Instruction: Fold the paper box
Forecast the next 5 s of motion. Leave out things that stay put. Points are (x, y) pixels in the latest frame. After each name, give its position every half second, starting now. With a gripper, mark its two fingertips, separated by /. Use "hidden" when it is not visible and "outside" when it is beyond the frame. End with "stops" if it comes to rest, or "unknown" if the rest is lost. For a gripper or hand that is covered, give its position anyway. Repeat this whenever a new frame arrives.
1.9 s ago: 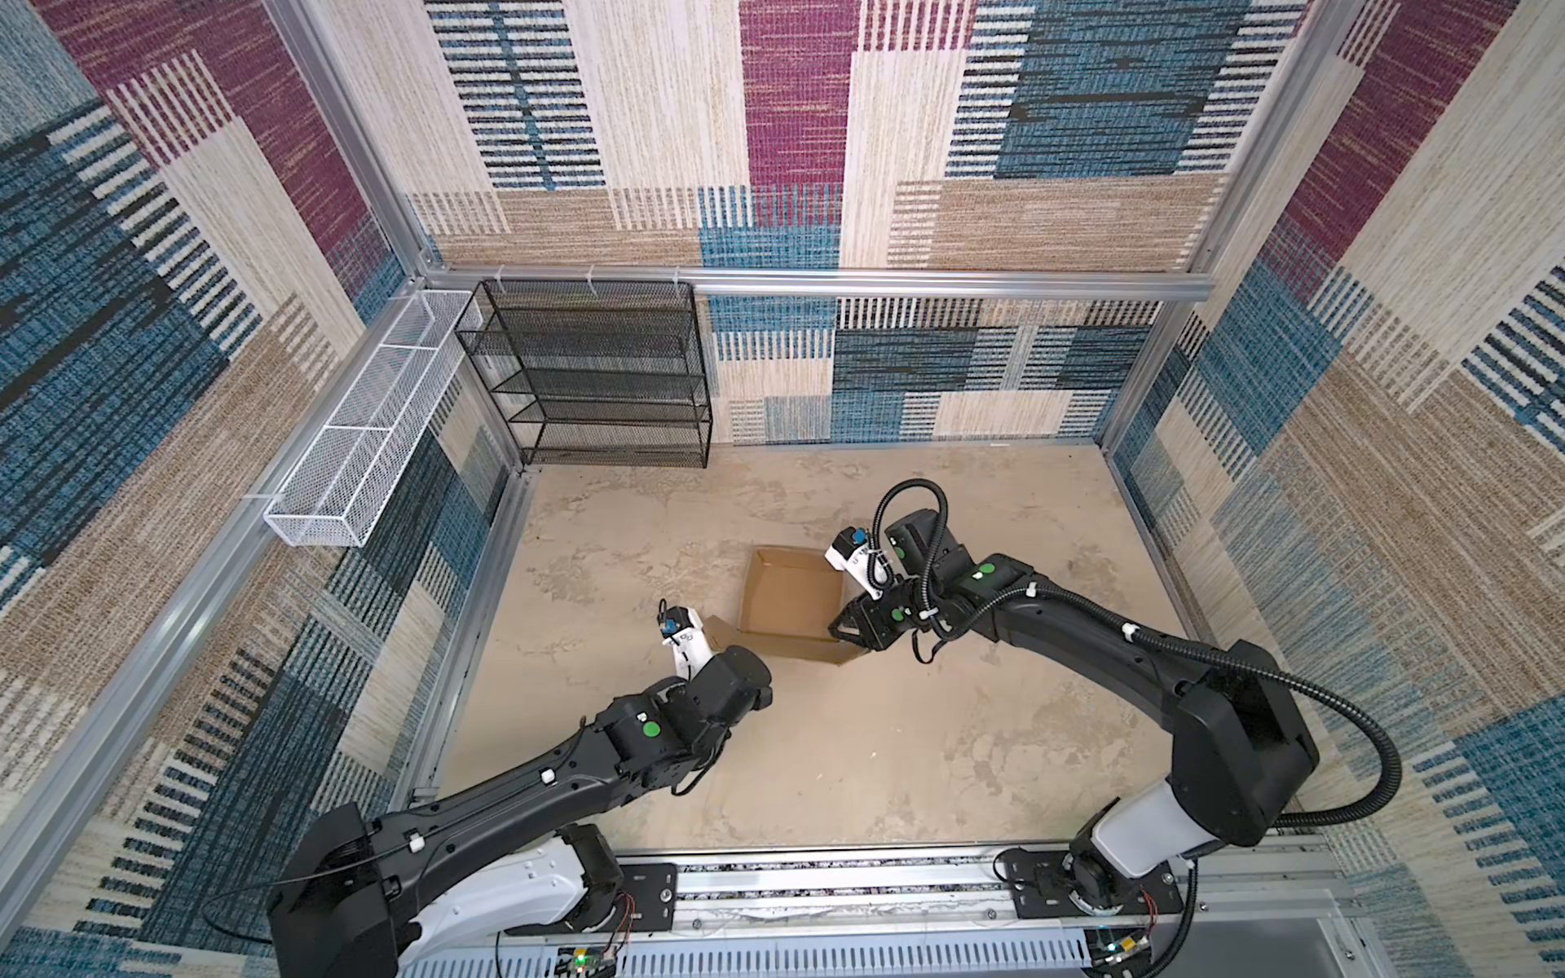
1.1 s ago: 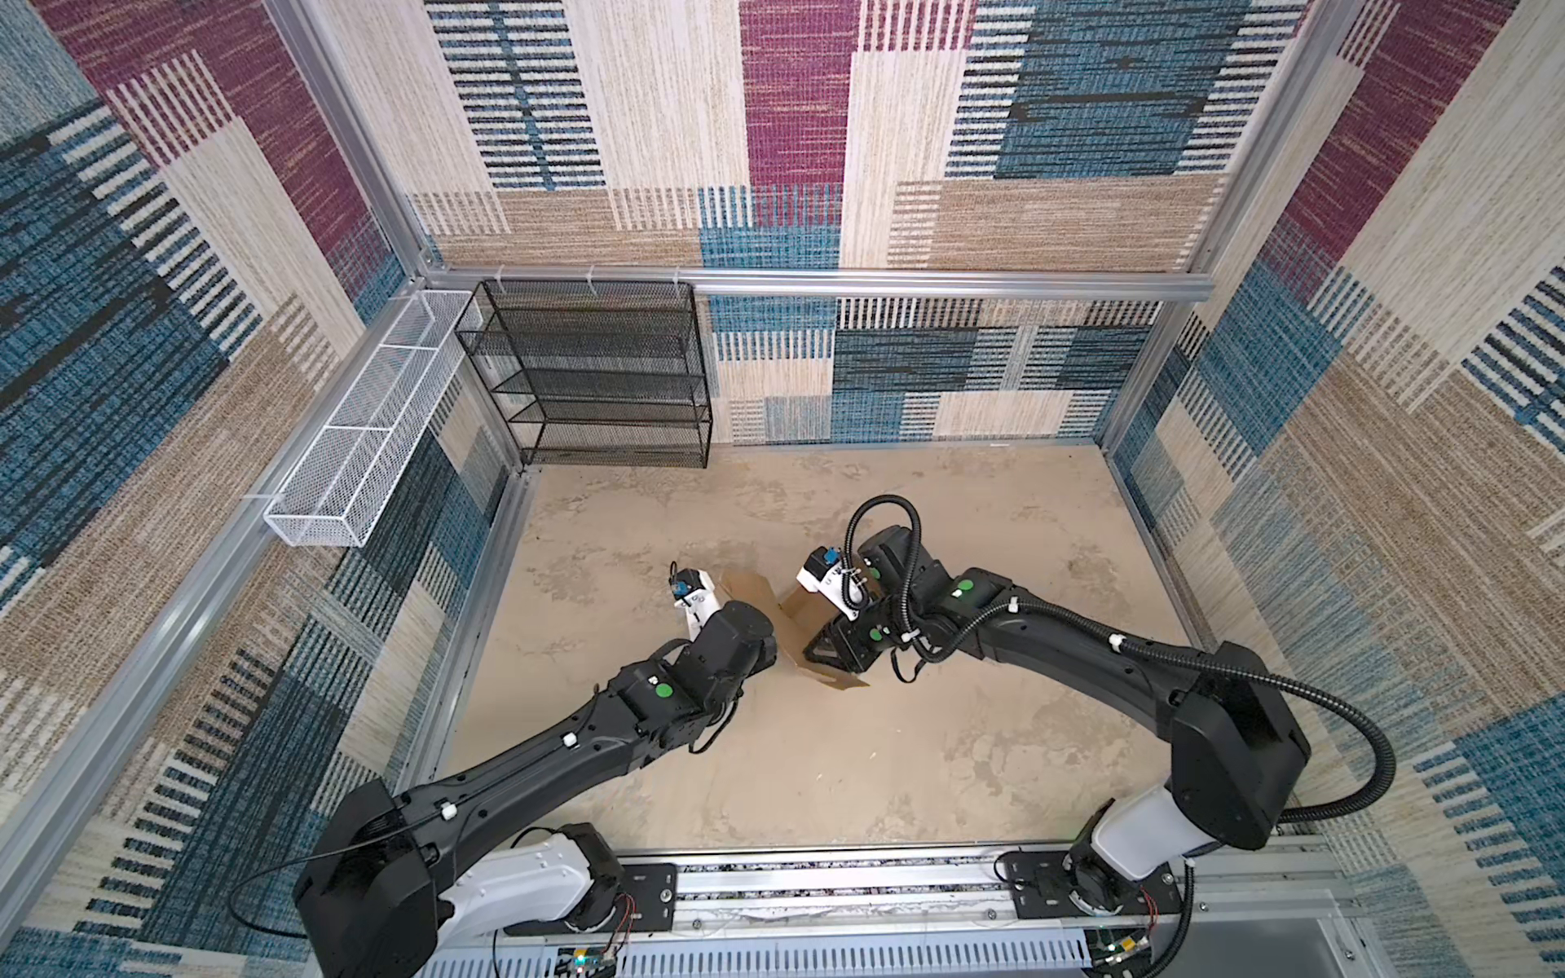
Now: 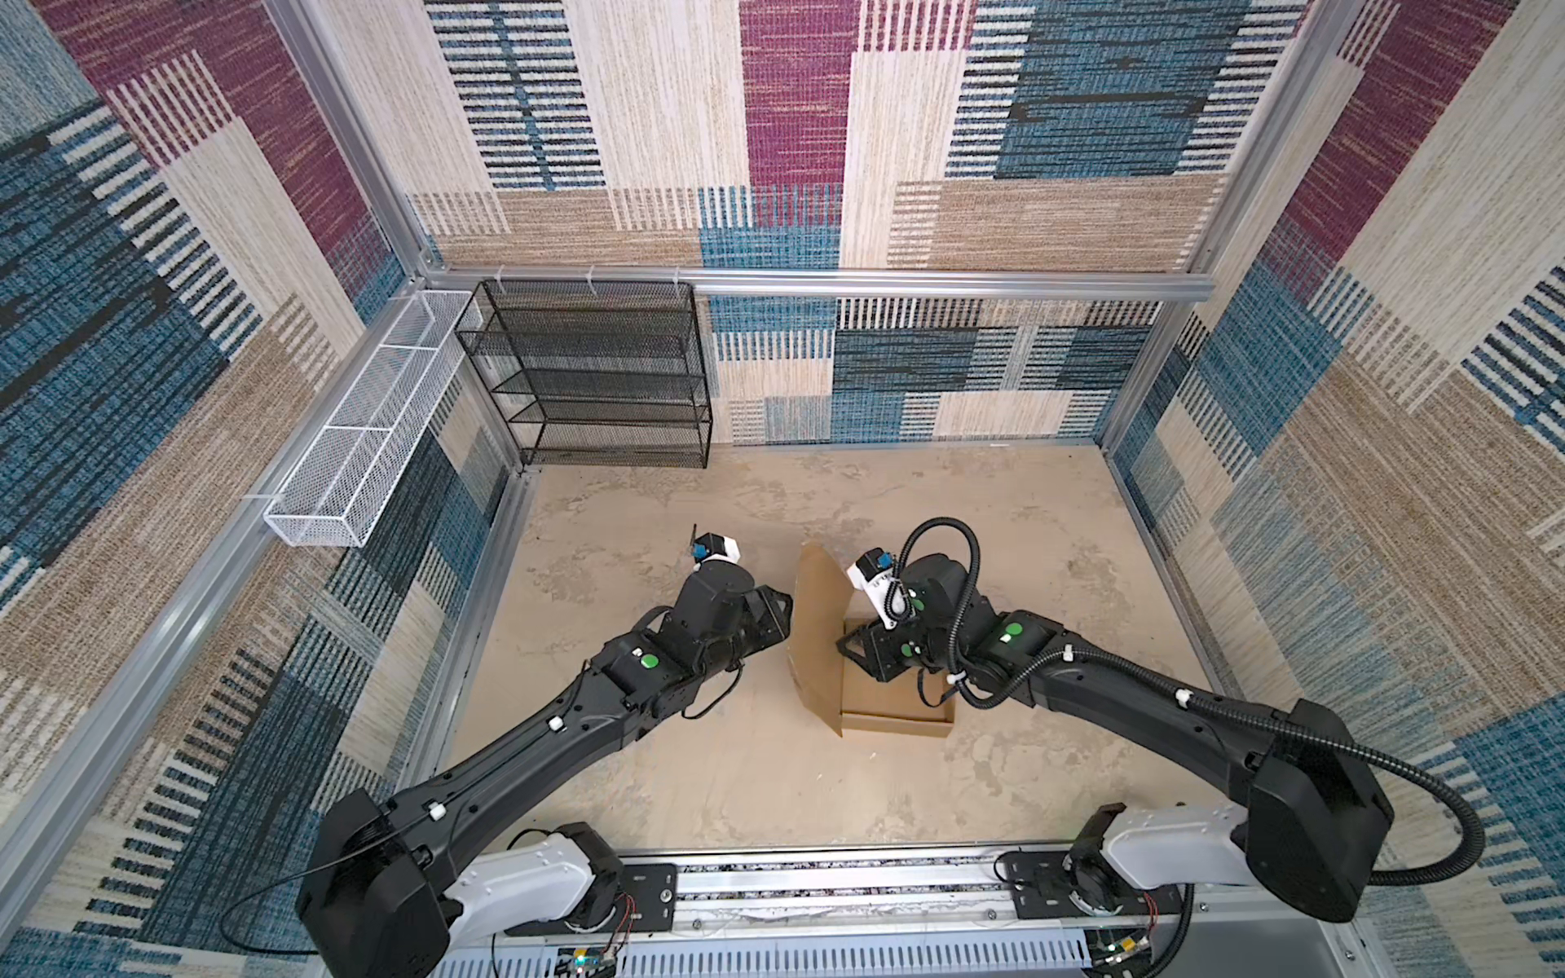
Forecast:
brown cardboard box: (866, 653) (871, 653) (870, 652) (869, 651) (866, 650) (852, 637) (840, 627) stops
robot's left gripper: (772, 608)/(790, 599) (782, 596)/(809, 587) (795, 601)/(821, 596) (798, 598)/(817, 598) (803, 594)/(805, 594) (801, 562)/(803, 563) (816, 549)/(817, 551) (831, 545)/(832, 547) stops
robot's right gripper: (838, 647)/(852, 640) (857, 654)/(872, 648) (857, 657)/(871, 651) (862, 648)/(876, 643) (878, 640)/(892, 634) (888, 626)/(908, 619) (901, 608)/(934, 597) (893, 602)/(925, 587) (885, 570)/(916, 555) (882, 563)/(906, 550) (881, 562)/(896, 555)

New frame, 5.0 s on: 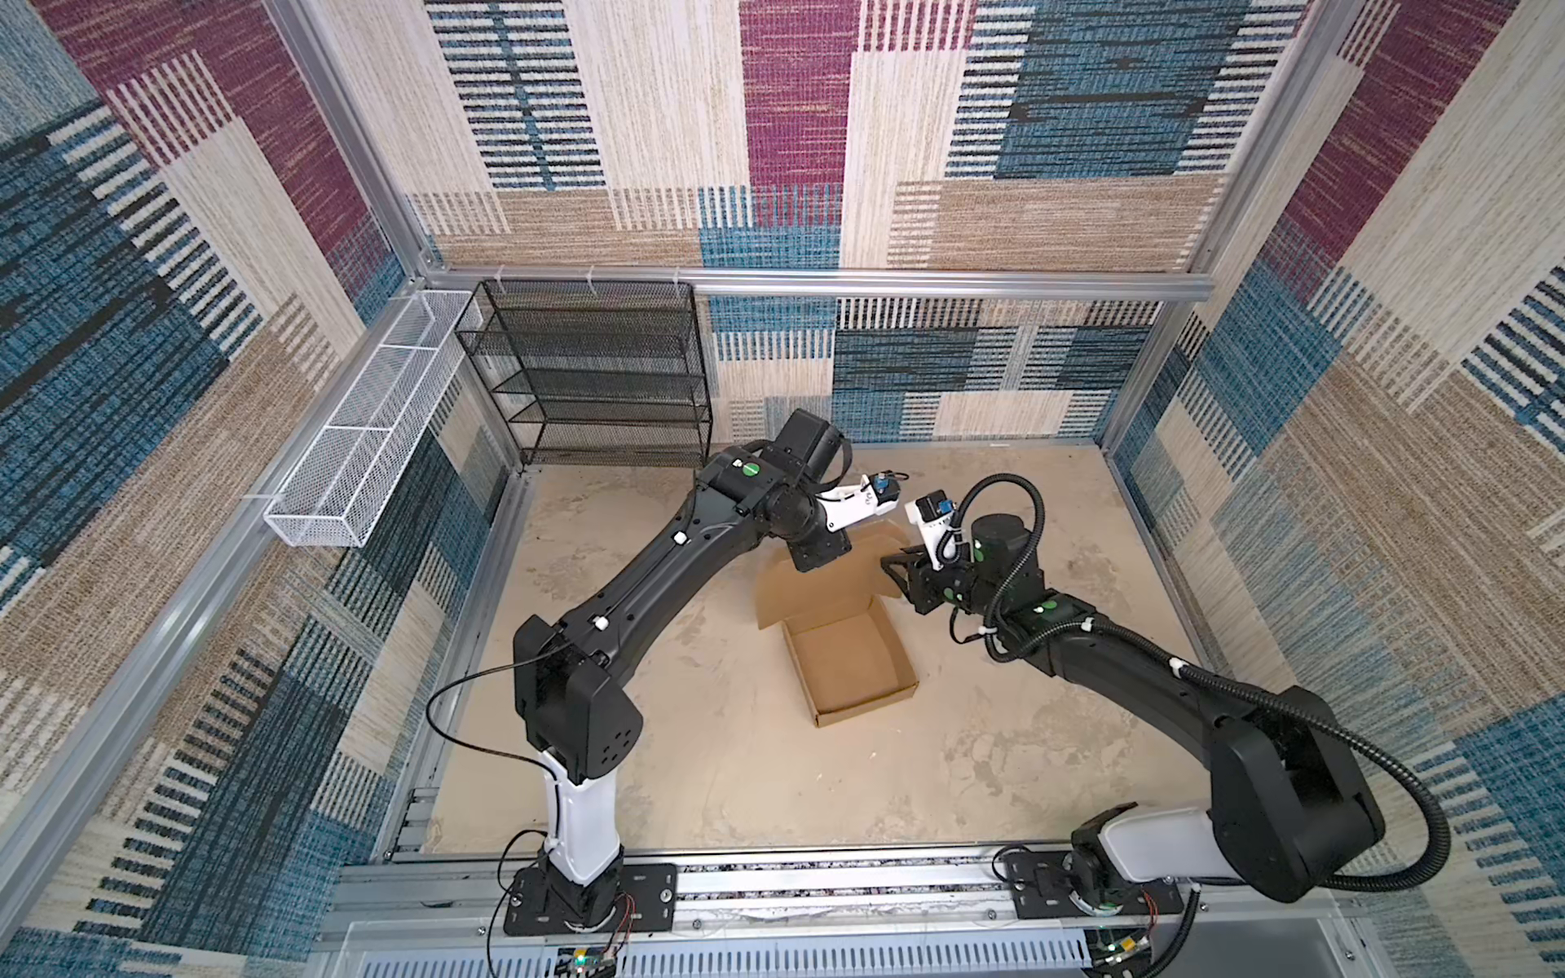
brown cardboard box: (839, 621) (840, 622) (835, 623) (828, 611) (823, 597) (818, 592) (811, 591) (805, 590) stops
robot's left gripper: (838, 541)/(839, 543) (840, 539)/(840, 541) (838, 533)/(845, 547) (821, 506)/(840, 538) (725, 495)/(775, 528) (698, 557)/(733, 564) (724, 541)/(752, 548) (735, 536)/(752, 541) (748, 540)/(752, 541) (744, 546)/(746, 546) (737, 549)/(739, 549)
robot's right gripper: (881, 562)/(896, 554) (883, 561)/(890, 557) (886, 561)/(889, 559) (888, 560)/(891, 558) (890, 559)/(892, 558) (881, 553)/(884, 551) (872, 557)/(874, 556) (867, 555)/(869, 554) (855, 554)/(861, 551) stops

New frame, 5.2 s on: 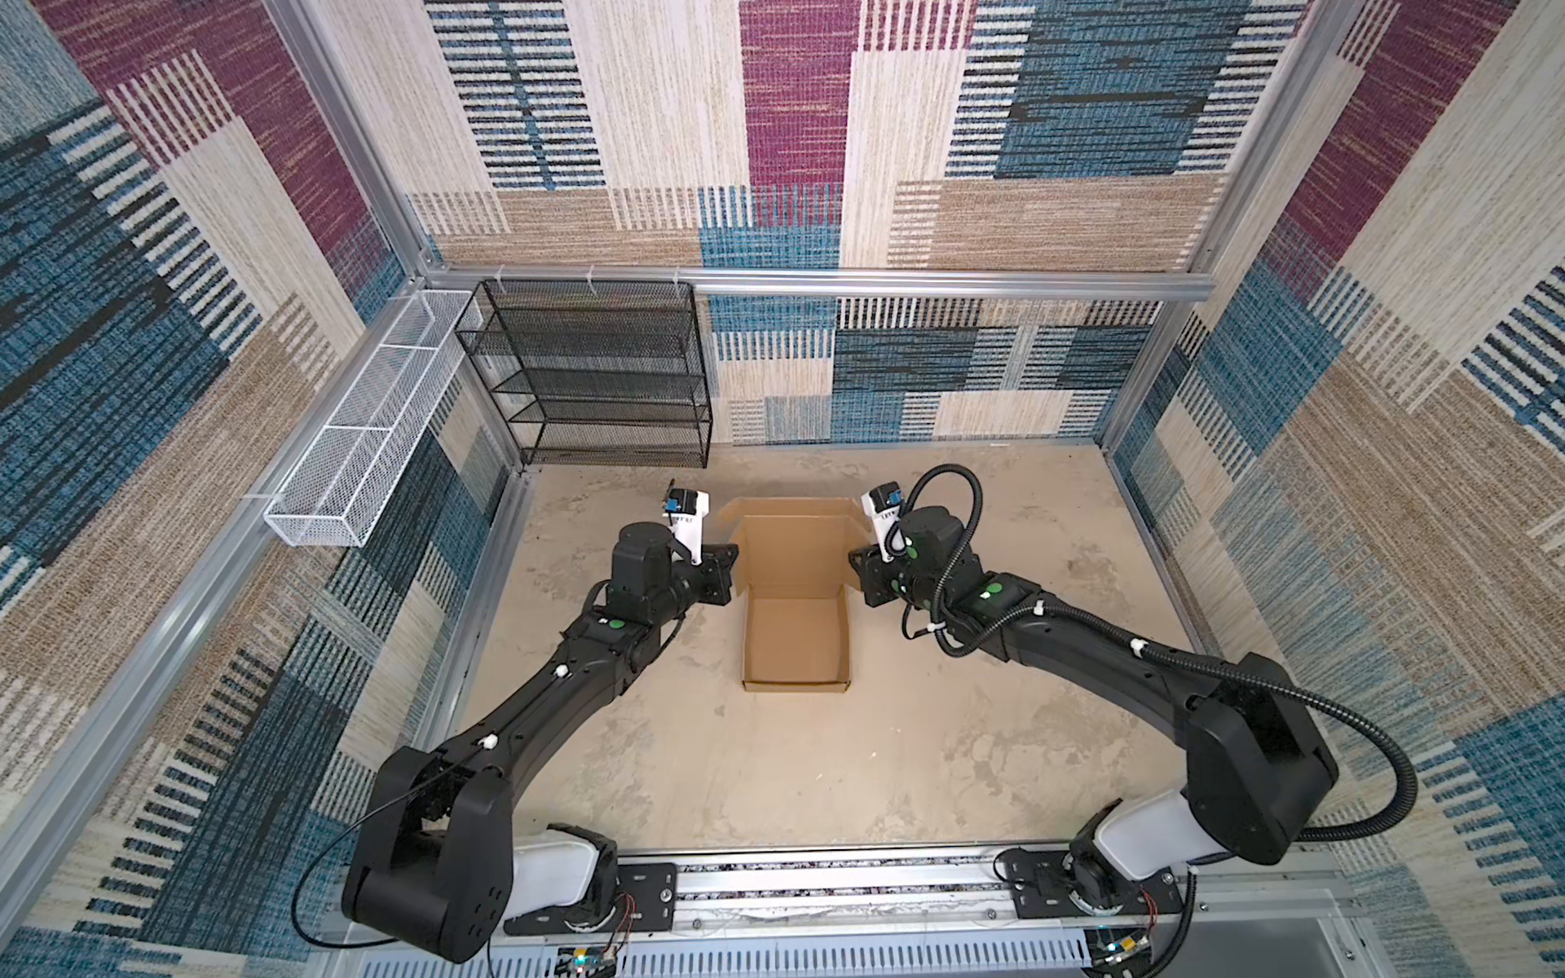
brown cardboard box: (797, 589) (797, 592) (795, 601) (795, 610) (795, 617) (797, 624) (797, 630) (797, 636) (797, 643) stops
robot's left gripper: (735, 549)/(737, 549) (737, 553)/(738, 553) (738, 560)/(740, 560) (735, 573)/(737, 573) (739, 578)/(741, 578) (741, 588)/(743, 588) (740, 602)/(742, 602) (742, 611)/(744, 611) (742, 628)/(743, 628) (742, 638)/(744, 638) (738, 650)/(740, 650)
robot's right gripper: (849, 557)/(863, 552) (843, 556)/(850, 554) (837, 566)/(844, 565) (841, 579)/(847, 578) (843, 585)/(848, 584) (845, 592)/(851, 591) (847, 604)/(853, 603) (847, 611)/(852, 610) (847, 625)/(853, 624) (850, 634)/(857, 633) (848, 646)/(863, 643)

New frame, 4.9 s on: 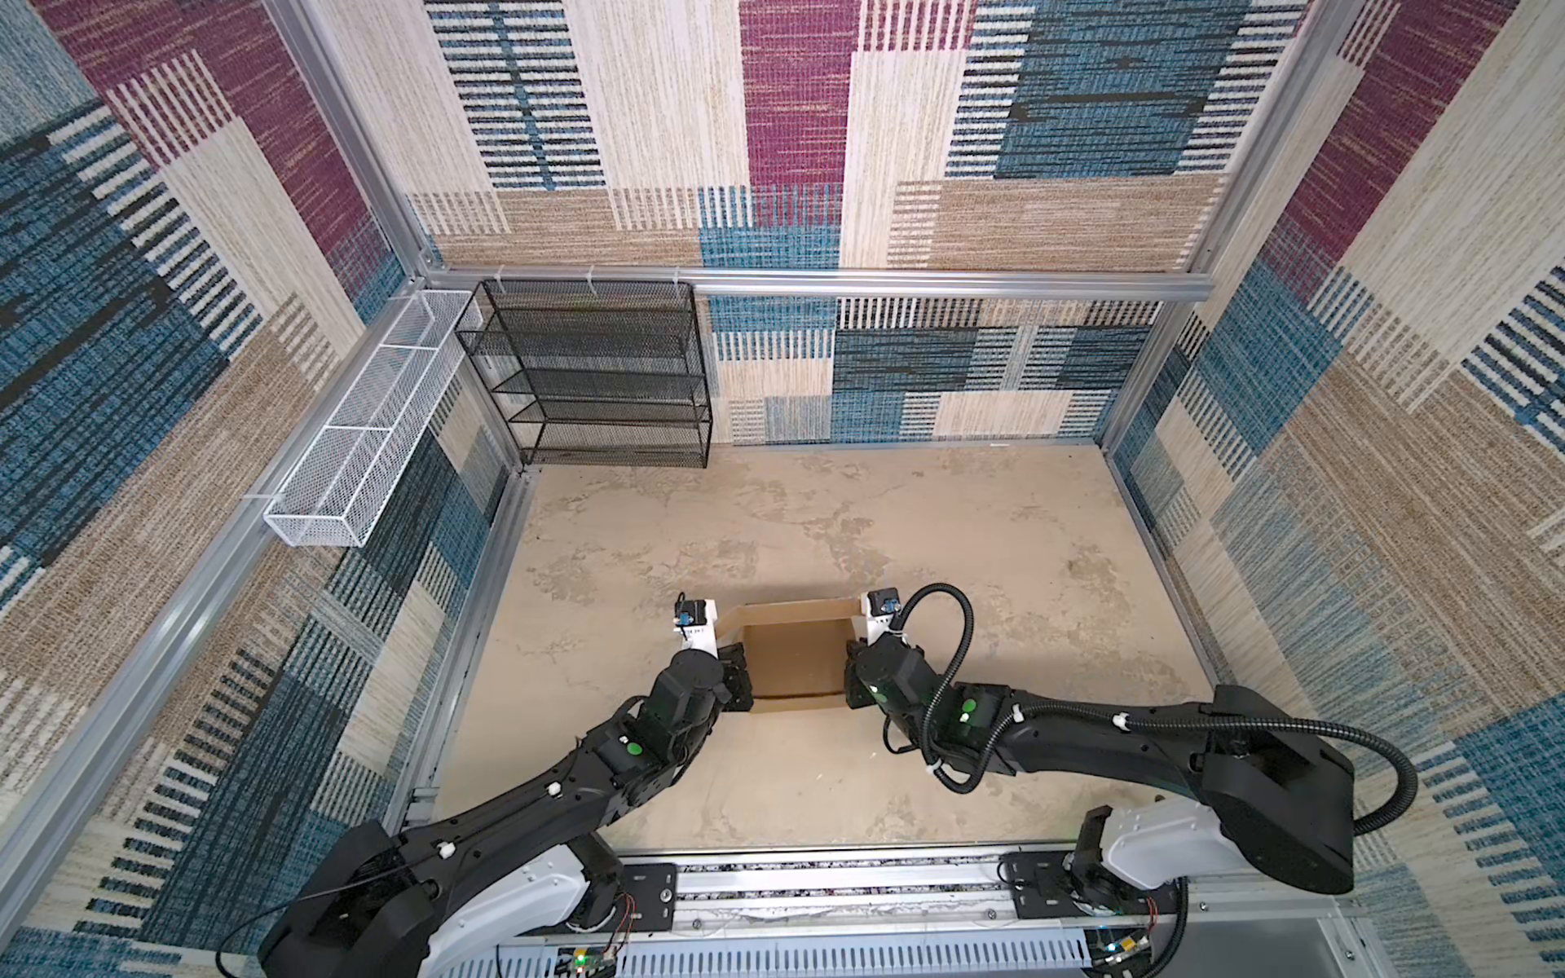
robot's left gripper: (739, 648)/(740, 648) (734, 653)/(736, 653) (733, 655)/(735, 654) (735, 656)/(737, 656) (738, 661)/(739, 661) (733, 676)/(740, 676) (699, 696)/(713, 695) (668, 706)/(686, 702) (661, 699)/(684, 694) (674, 689)/(704, 684) (695, 669)/(719, 665)
robot's right gripper: (850, 644)/(861, 642) (851, 658)/(877, 654) (882, 665)/(909, 661) (836, 615)/(863, 607) (786, 633)/(809, 622) (776, 645)/(797, 634) (778, 649)/(799, 639) (779, 664)/(799, 655) (789, 680)/(808, 671) (796, 681)/(815, 673) (795, 669)/(816, 660)

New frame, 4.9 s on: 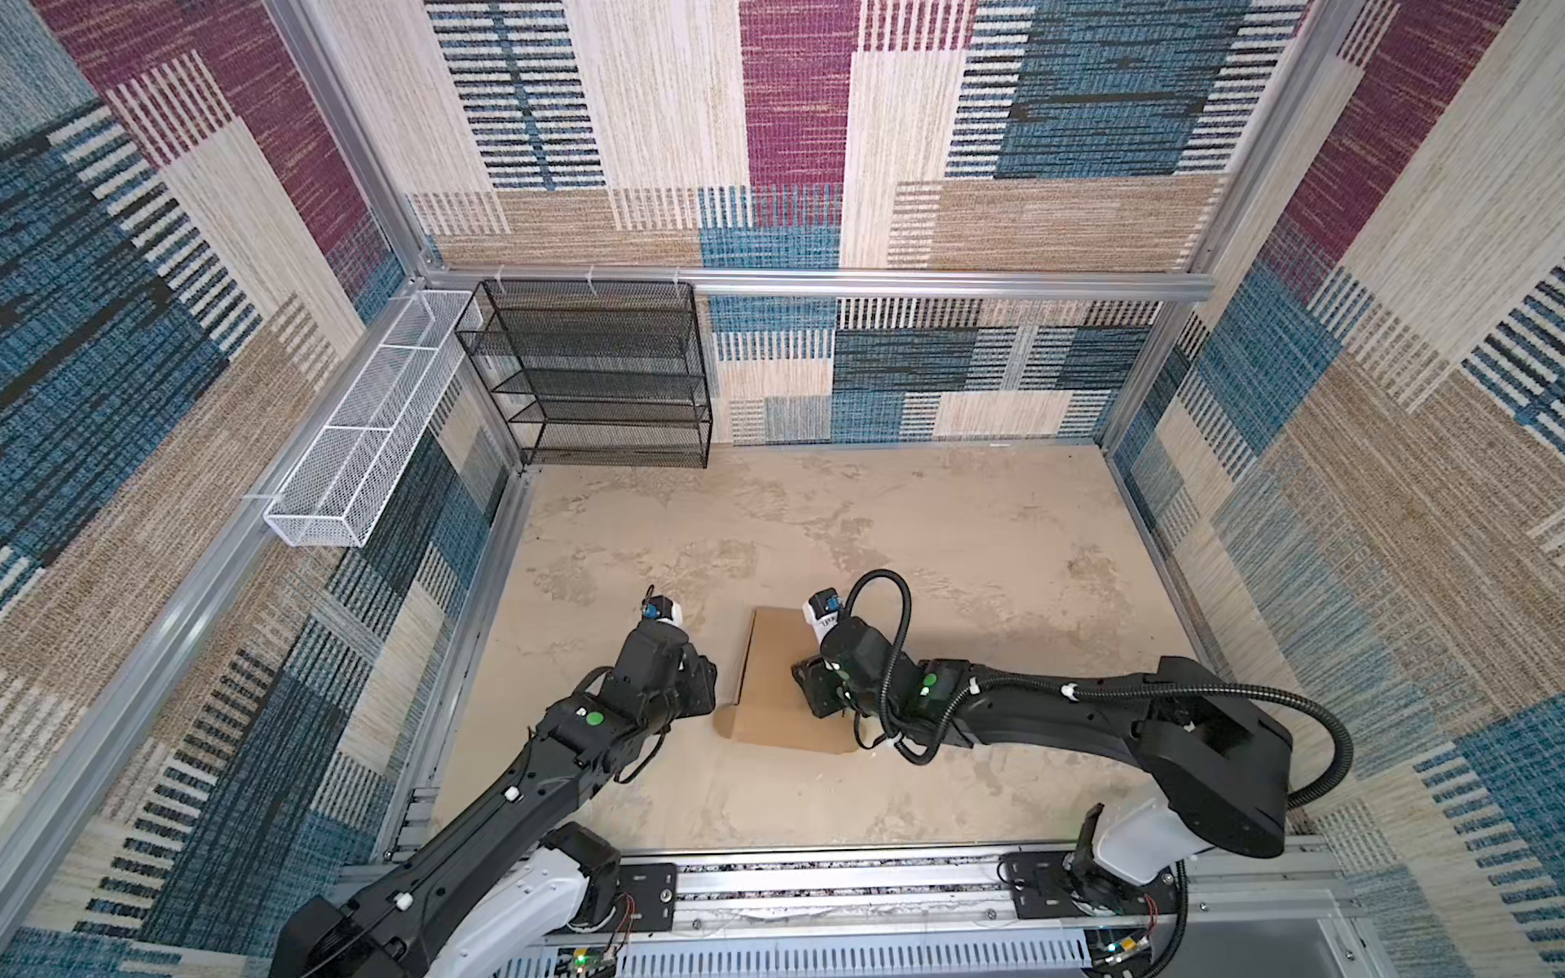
robot's left gripper: (688, 674)/(714, 670) (715, 670)/(731, 669) (730, 670)/(743, 670) stops
robot's right gripper: (794, 671)/(815, 662) (810, 654)/(832, 646) (826, 652)/(848, 645) (828, 653)/(851, 646) (832, 657)/(869, 648) (827, 670)/(872, 666) (828, 666)/(867, 673) (818, 671)/(851, 683) stops

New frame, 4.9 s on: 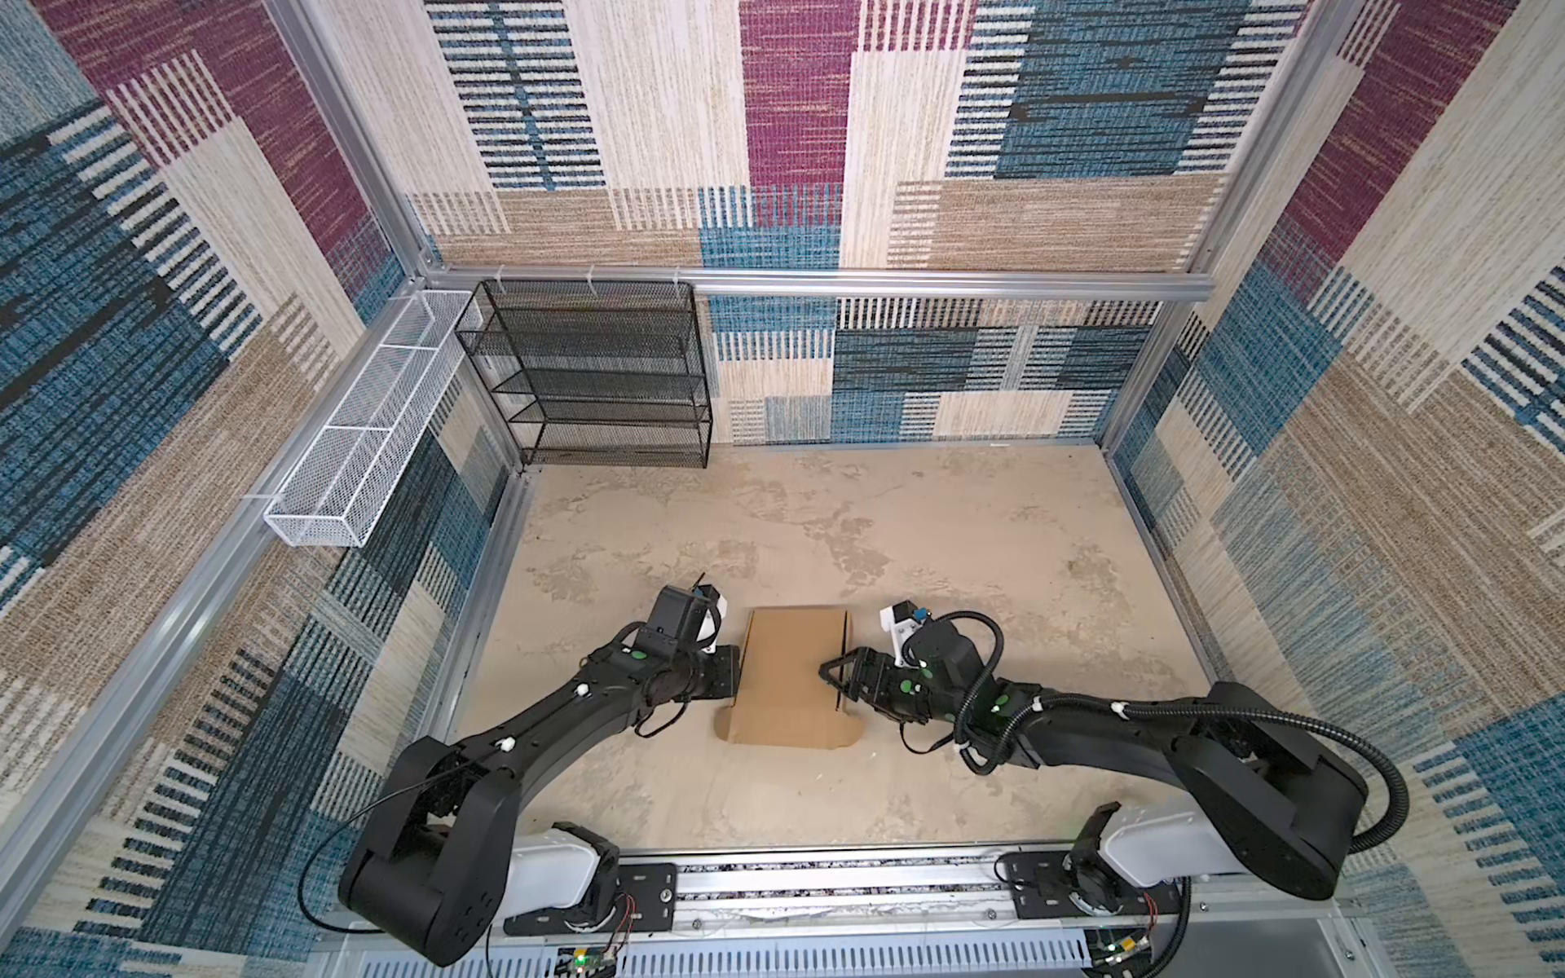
brown cardboard box: (792, 675) (795, 672) (795, 663) (795, 657) (795, 654) (798, 651) (819, 634) (834, 617) (835, 609) stops
robot's left gripper: (737, 675)/(739, 675) (738, 674)/(739, 674) (741, 666)/(743, 665) (741, 660)/(743, 660) (741, 652)/(749, 652) (722, 635)/(740, 634) (688, 629)/(726, 622) (719, 622)/(757, 614) (748, 600)/(773, 597) (773, 592)/(783, 583) (807, 590)/(809, 580)
robot's right gripper: (822, 670)/(853, 687) (806, 665)/(833, 684) (794, 653)/(818, 671) (790, 647)/(813, 664) (795, 650)/(814, 662) (800, 646)/(818, 656) (816, 633)/(832, 642) (858, 610)/(870, 616) (857, 600)/(863, 605) (850, 592)/(854, 595) (843, 589)/(845, 590)

